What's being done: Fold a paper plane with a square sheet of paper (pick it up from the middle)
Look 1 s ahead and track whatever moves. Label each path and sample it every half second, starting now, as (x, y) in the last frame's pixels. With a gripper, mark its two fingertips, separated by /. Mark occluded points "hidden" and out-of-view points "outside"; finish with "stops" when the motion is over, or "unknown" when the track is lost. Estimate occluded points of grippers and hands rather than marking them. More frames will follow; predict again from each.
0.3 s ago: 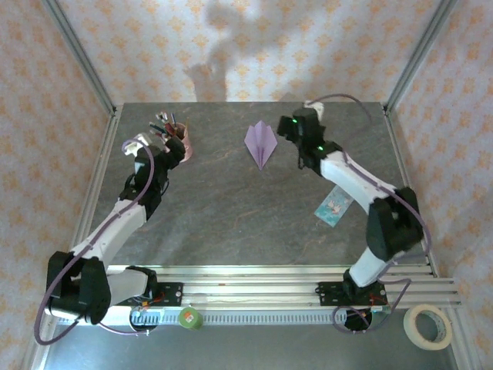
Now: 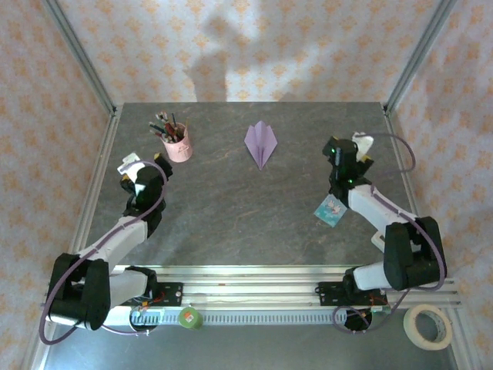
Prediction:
robot's left gripper: (131, 173)/(155, 157) (126, 179)/(152, 168) (139, 175)/(165, 169)
robot's right gripper: (337, 141)/(362, 155) (345, 165)/(370, 177) (336, 168)/(362, 176)

